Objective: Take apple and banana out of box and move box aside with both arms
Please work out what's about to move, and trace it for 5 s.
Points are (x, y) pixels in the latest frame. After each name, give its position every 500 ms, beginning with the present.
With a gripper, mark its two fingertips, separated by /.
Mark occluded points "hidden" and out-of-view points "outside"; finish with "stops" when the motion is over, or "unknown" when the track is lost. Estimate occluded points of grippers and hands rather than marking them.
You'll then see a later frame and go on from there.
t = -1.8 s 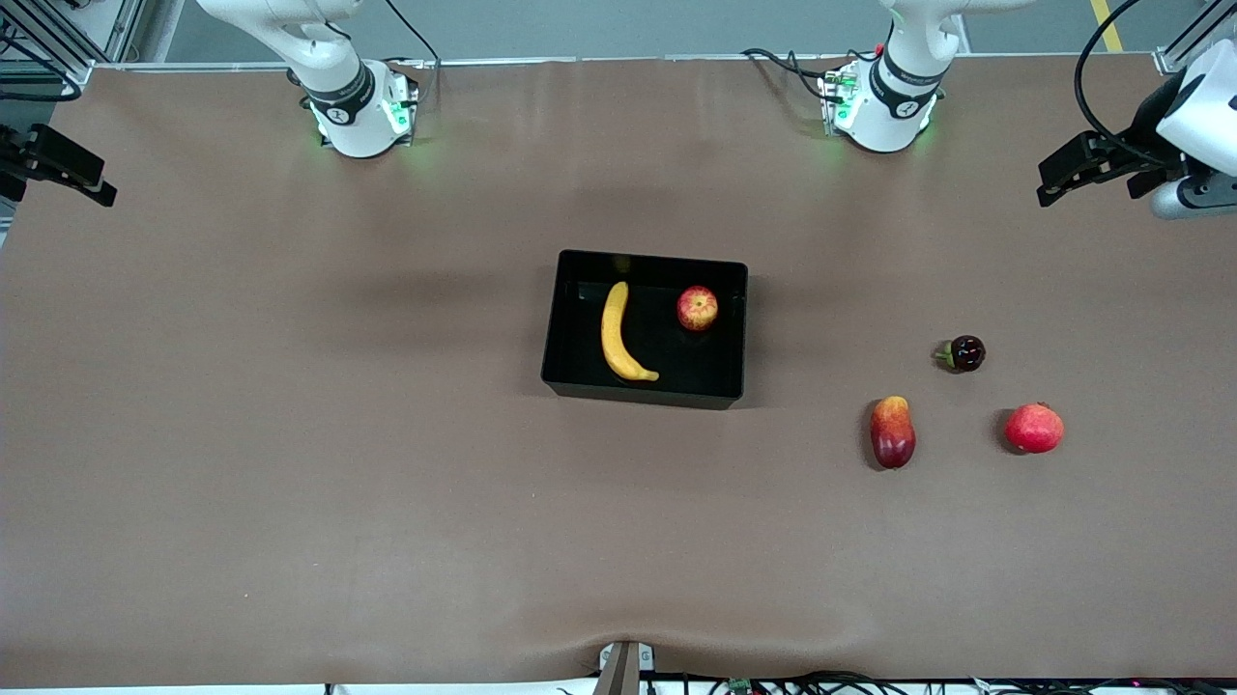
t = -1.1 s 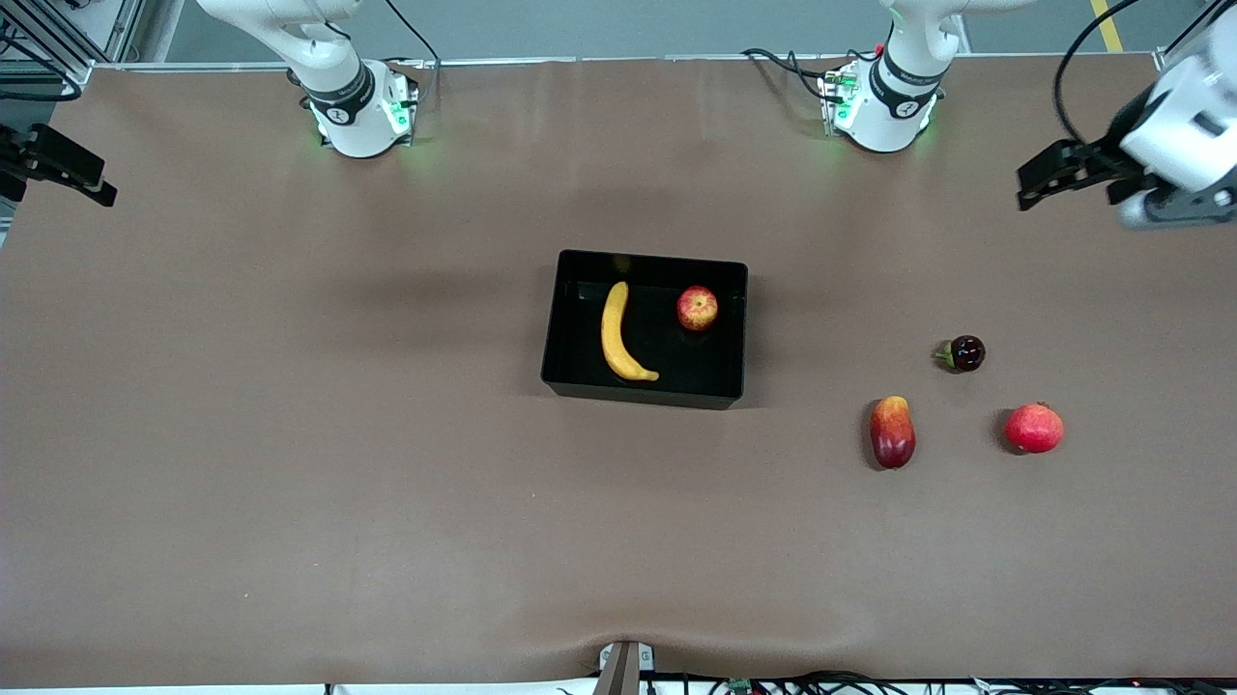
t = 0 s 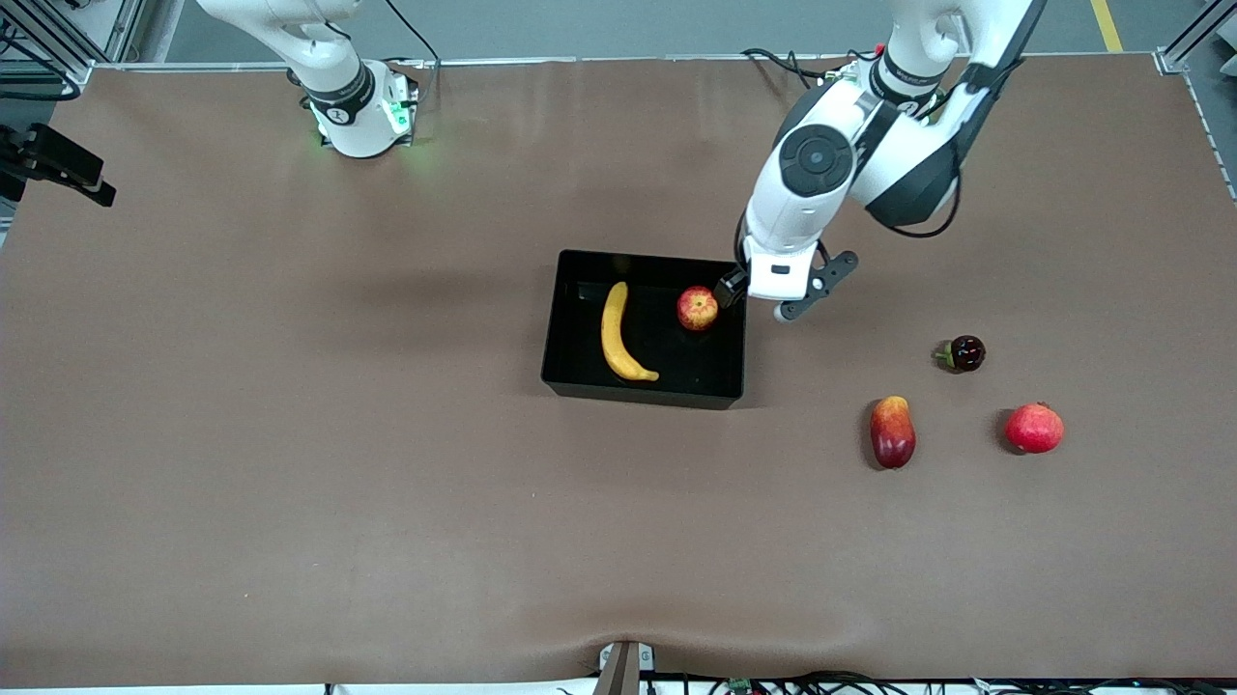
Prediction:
red-yellow apple: (698, 307) (698, 307) (698, 307) hidden hidden hidden (896, 374) (934, 413) (964, 444) stops
robot's left gripper: (730, 298)/(773, 263) (696, 309)/(732, 273) (675, 311)/(711, 277) (675, 322)/(710, 289) (679, 322)/(706, 296) (713, 335)/(746, 303) (877, 386)/(916, 357) (953, 437)/(993, 418) (950, 447)/(987, 432) (943, 450)/(991, 432) (920, 405)/(979, 389)

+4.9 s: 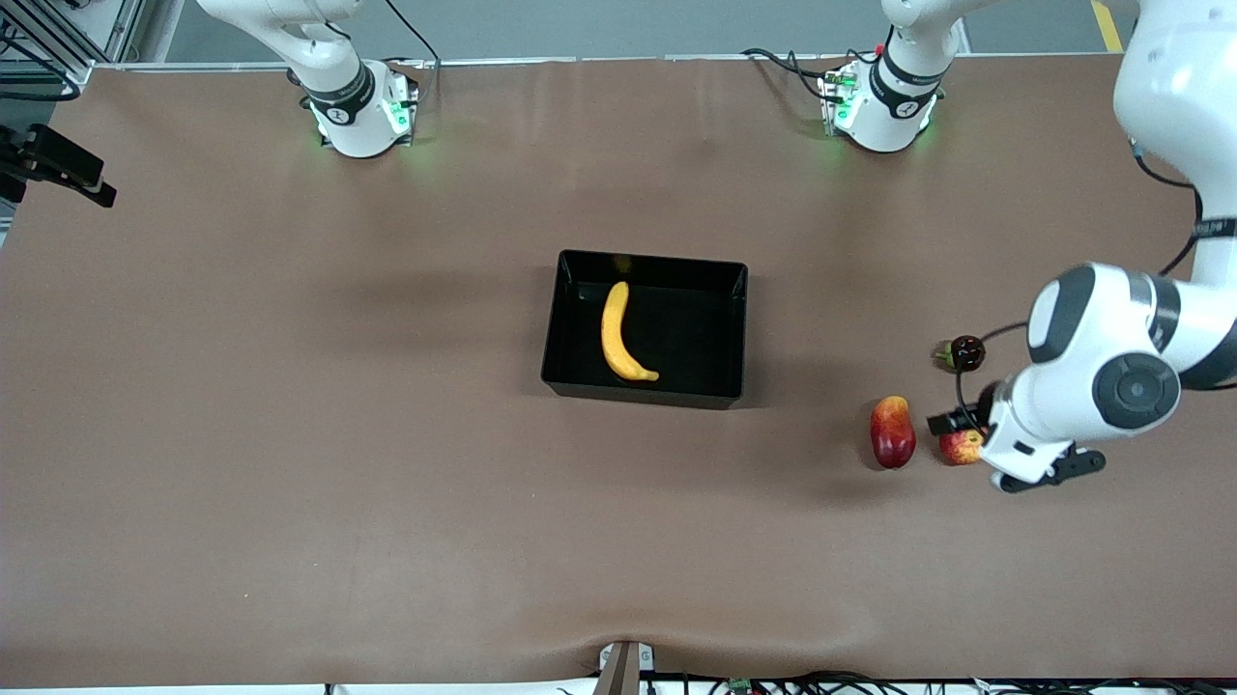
yellow banana: (618, 338) (618, 338) (618, 338) (618, 338) (620, 338) (627, 339) (640, 334) (717, 359) (845, 423) (921, 479) (940, 509)
robot's left gripper: (939, 422)/(997, 406) (782, 349)/(843, 339) (639, 325)/(695, 325) (592, 313)/(642, 316) (590, 329)/(636, 330) (603, 333)/(622, 332) (613, 326)/(633, 325) (666, 334)/(689, 329) (828, 415)/(850, 405) (913, 491)/(926, 477) (934, 529)/(944, 514)
robot's right gripper: (26, 195)/(110, 200) (25, 195)/(110, 200) (25, 195)/(109, 200) (25, 195)/(109, 200) (24, 195)/(109, 200) (25, 195)/(109, 200) (24, 199)/(107, 205) (29, 207)/(111, 213) (120, 245)/(195, 244) (226, 274)/(294, 273) (355, 286)/(414, 291)

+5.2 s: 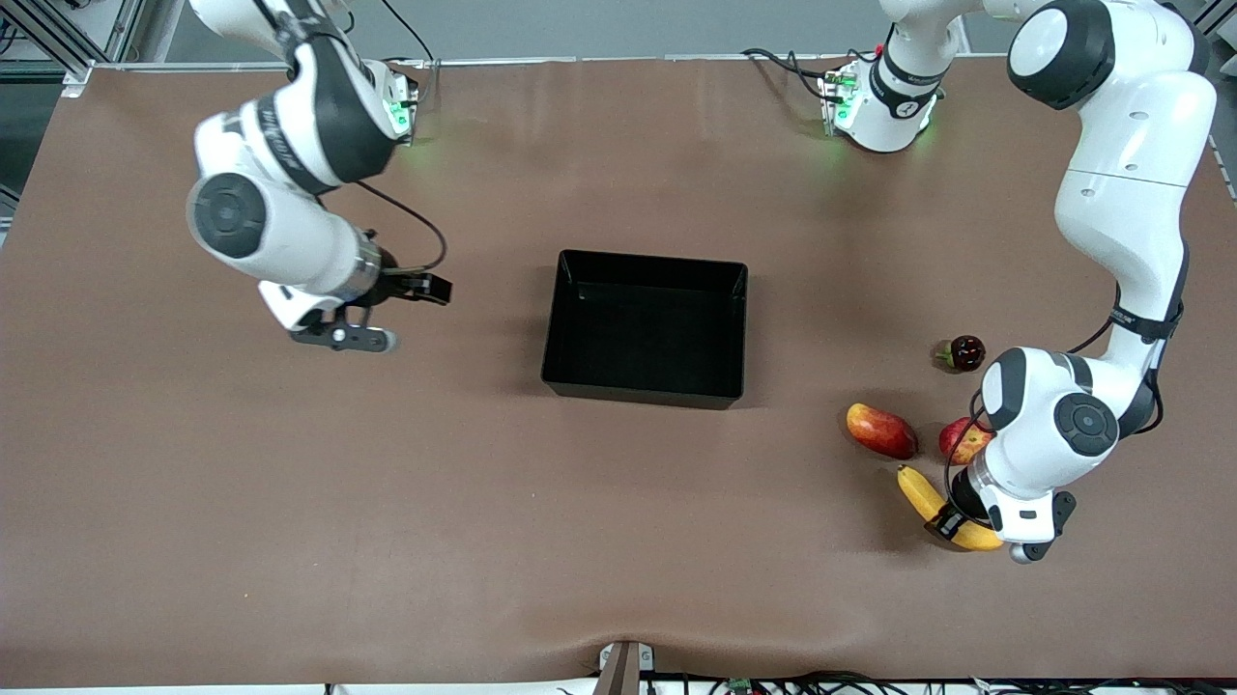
yellow banana: (943, 515) (966, 514) stops
black box: (646, 328) (646, 328) (646, 328) (646, 328) (644, 330) (642, 333) (601, 356) (521, 373) (445, 374) (349, 369) (276, 344)
robot's left gripper: (932, 530)/(943, 516) (953, 527)/(966, 514) (949, 528)/(970, 510) (946, 525)/(987, 496) (974, 475)/(1035, 455) (1006, 355)/(1082, 345) (1028, 267)/(1114, 257) (1039, 224)/(1121, 210) (1042, 202)/(1125, 188) (1059, 201)/(1141, 184) (1062, 201)/(1145, 184)
robot's right gripper: (384, 292)/(442, 298) (469, 308)/(524, 313) (505, 327)/(556, 332) (531, 315)/(572, 319) (551, 318)/(555, 318) (551, 321)/(554, 321) (506, 335)/(509, 336) (424, 356)/(427, 357) (343, 364)/(346, 364) (251, 357)/(254, 357) (179, 337)/(181, 337)

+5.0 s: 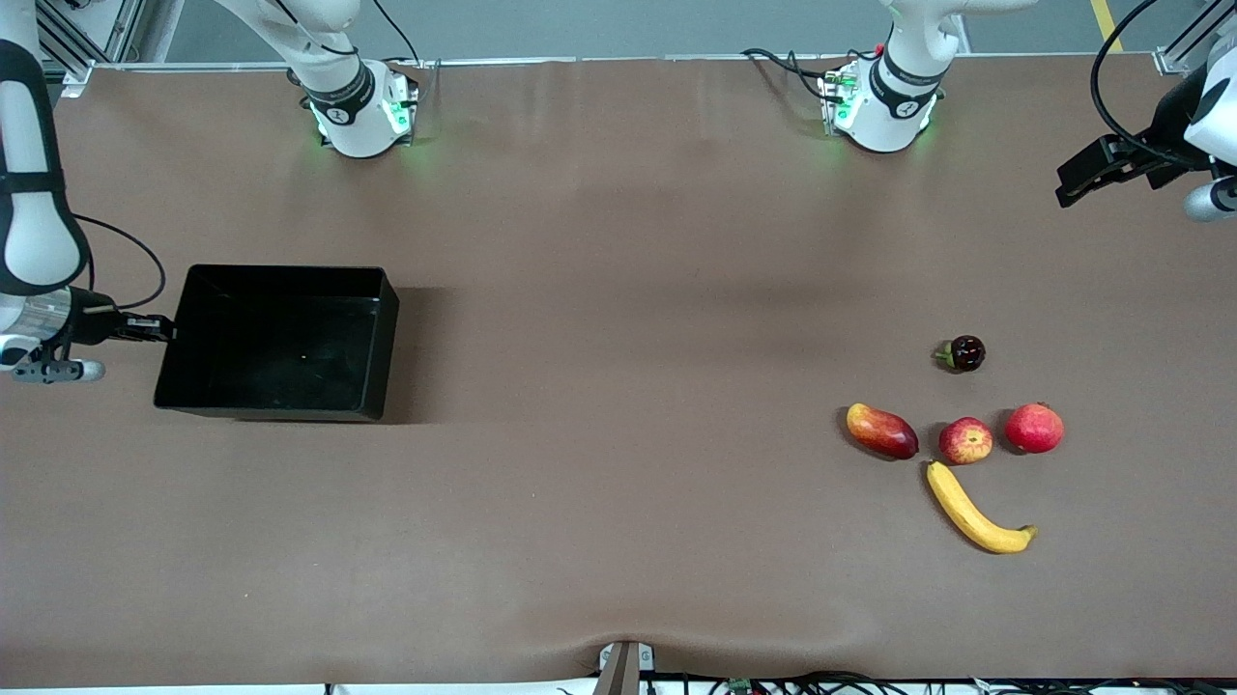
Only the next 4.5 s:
robot's left gripper: (1062, 201)/(1145, 184) (1057, 204)/(1140, 187) (1039, 219)/(1120, 203) (1035, 220)/(1117, 205) (1033, 219)/(1114, 205) (1034, 219)/(1116, 204) (1034, 219)/(1116, 204) (1040, 218)/(1122, 203) (1046, 217)/(1129, 202) (1049, 216)/(1133, 200)
robot's right gripper: (181, 338)/(184, 338) (189, 339)/(191, 339) (186, 341)/(189, 341) (148, 337)/(177, 335) (70, 361)/(117, 345) outside/(51, 335) outside/(20, 274) outside/(74, 202) (45, 166)/(124, 166) (21, 170)/(102, 171)

